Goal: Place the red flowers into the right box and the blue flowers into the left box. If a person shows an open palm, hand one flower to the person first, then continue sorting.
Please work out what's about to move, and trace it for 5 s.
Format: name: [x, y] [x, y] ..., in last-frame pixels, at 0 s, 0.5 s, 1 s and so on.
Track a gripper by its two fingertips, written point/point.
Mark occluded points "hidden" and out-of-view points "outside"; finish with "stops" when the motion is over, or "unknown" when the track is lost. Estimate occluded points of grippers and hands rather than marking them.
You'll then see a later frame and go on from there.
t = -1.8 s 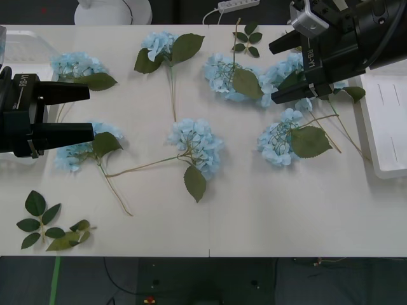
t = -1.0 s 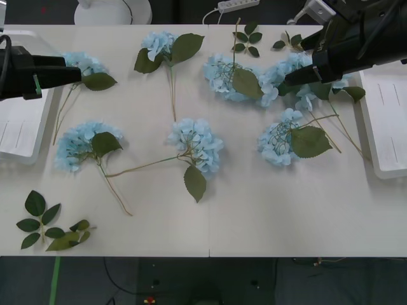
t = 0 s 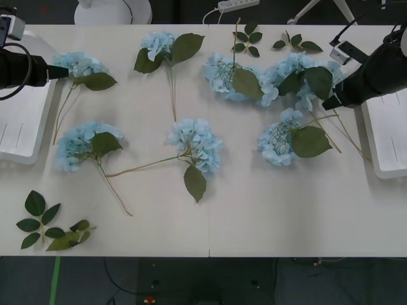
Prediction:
blue hydrangea flower: [80, 78] [80, 78] [80, 78] [80, 78] [80, 78] [80, 79] [79, 79] [80, 79] [83, 79] [88, 80] [76, 71]
robot's left gripper: [66, 72]/[39, 68] [73, 81]/[45, 75] [84, 90]/[56, 85] [88, 89]/[59, 84] [94, 96]/[66, 91] [91, 111]/[63, 105] [89, 108]/[61, 101] [89, 118]/[61, 111] [86, 118]/[71, 114] [78, 117]/[78, 117] [79, 115]/[79, 115]
robot's right gripper: [326, 105]/[349, 87] [329, 113]/[354, 94] [319, 120]/[344, 105] [312, 121]/[337, 105] [311, 120]/[337, 105] [309, 118]/[335, 104] [318, 109]/[345, 92] [325, 120]/[352, 103] [313, 118]/[339, 101] [313, 118]/[338, 100] [315, 117]/[323, 111]

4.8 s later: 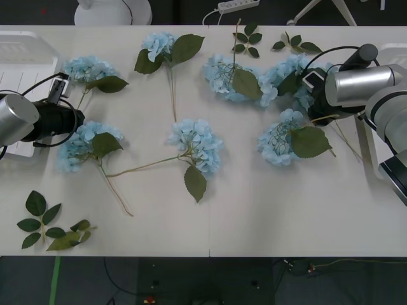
blue hydrangea flower: [91, 81] [54, 58] [18, 34] [13, 52] [8, 70] [3, 88] stops
blue hydrangea flower: [322, 95] [326, 96] [329, 97] [295, 66] [261, 36] [226, 5] [164, 8] [135, 11] stops
robot's left gripper: [78, 117]/[78, 117] [82, 105]/[82, 105] outside outside outside outside [6, 93]/outside [87, 133]/[65, 124] [140, 130]/[114, 127] [159, 101]/[131, 101] [170, 78]/[142, 79]
robot's right gripper: [313, 118]/[330, 106] [316, 115]/[316, 115] [332, 118]/[333, 118] [358, 80]/[358, 79] [311, 2]/[311, 1] [202, 1]/[202, 1] [146, 15]/[146, 14] [123, 15]/[124, 14] stops

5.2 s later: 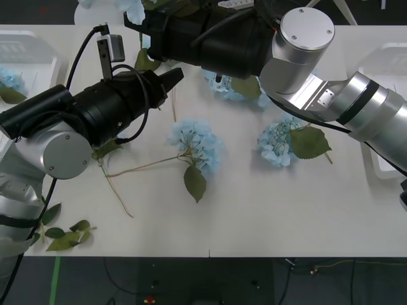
blue hydrangea flower: [135, 10] [134, 10] [97, 6] [71, 1] hidden hidden hidden hidden [1, 96] [2, 109] [2, 109]
robot's left gripper: [178, 71]/[149, 73] [168, 71]/[160, 72] [163, 69]/[163, 70] [117, 62]/[116, 62] outside outside outside outside outside outside [36, 165]/outside
robot's right gripper: [124, 13]/[125, 13] [125, 13]/[126, 12] [122, 13]/[132, 8] [118, 17]/[148, 2] [192, 81]/[210, 60] [271, 95]/[293, 75] [293, 106]/[318, 89] [279, 112]/[305, 99] [273, 117]/[299, 106] [280, 111]/[287, 108] [295, 111]/[295, 110]

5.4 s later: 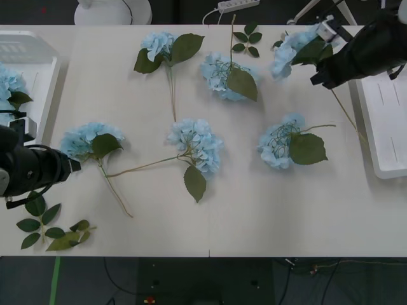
blue hydrangea flower: [308, 60] [263, 24] [212, 1] [185, 2] [157, 2] [152, 3] [151, 2] [149, 1] [146, 1] [143, 1] [140, 2]
blue hydrangea flower: [92, 151] [92, 151] [92, 151] [101, 147] [110, 143] [103, 138] [38, 85] hidden hidden [1, 115] [1, 117]
robot's left gripper: [77, 166]/[38, 178] [106, 171]/[72, 181] [128, 179]/[96, 189] [129, 177]/[98, 186] [116, 174]/[112, 175] [110, 169]/[109, 169] [33, 125]/[32, 125] outside outside outside outside
robot's right gripper: [313, 78]/[314, 78] outside outside outside [131, 1]/[132, 1] outside outside outside [127, 2]/[127, 1] [125, 1]/[126, 1] [123, 4]/[123, 4]

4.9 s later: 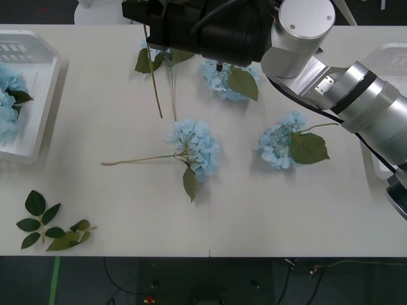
blue hydrangea flower: [141, 2] [139, 3] [139, 3] [139, 3] [139, 3] [134, 3] [127, 5] [117, 3] [73, 1] hidden hidden
robot's left gripper: outside [43, 115]/[12, 122] [123, 127]/[99, 130] [153, 88]/[129, 95] [181, 84]/[157, 91] [185, 82]/[168, 86] [176, 79]/[175, 79] [175, 78]/[175, 78] [148, 76]/[148, 77] [13, 76]/[12, 76] outside
robot's right gripper: [123, 4]/[124, 3] [122, 5]/[123, 5] [121, 6]/[122, 5] [121, 6]/[122, 5] [121, 6]/[122, 5] [121, 6]/[122, 5] [122, 4]/[123, 4] [111, 10]/outside [128, 40]/[154, 38] [204, 72]/[232, 70] [270, 105]/[303, 94]

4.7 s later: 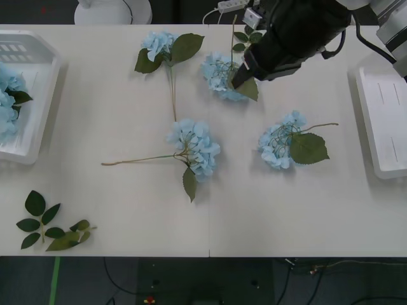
blue hydrangea flower: hidden hidden hidden [1, 73] [5, 70] [14, 69] [22, 67] stops
blue hydrangea flower: [293, 141] [293, 141] [294, 142] [295, 144] [296, 140] [292, 127] [289, 114] [241, 60] [194, 17] [163, 13] [162, 14]
robot's left gripper: outside outside outside outside outside [30, 126]/outside [95, 160]/[69, 133] [121, 147]/[112, 115] [149, 164]/[144, 133] [153, 165]/[150, 133] [155, 175]/[151, 144]
robot's right gripper: [234, 83]/[264, 77] [275, 114]/[308, 101] [285, 140]/[318, 124] [291, 154]/[323, 137] [294, 159]/[313, 148] [301, 153]/[302, 152] [294, 119]/[295, 119] [233, 49]/[233, 48] outside outside outside

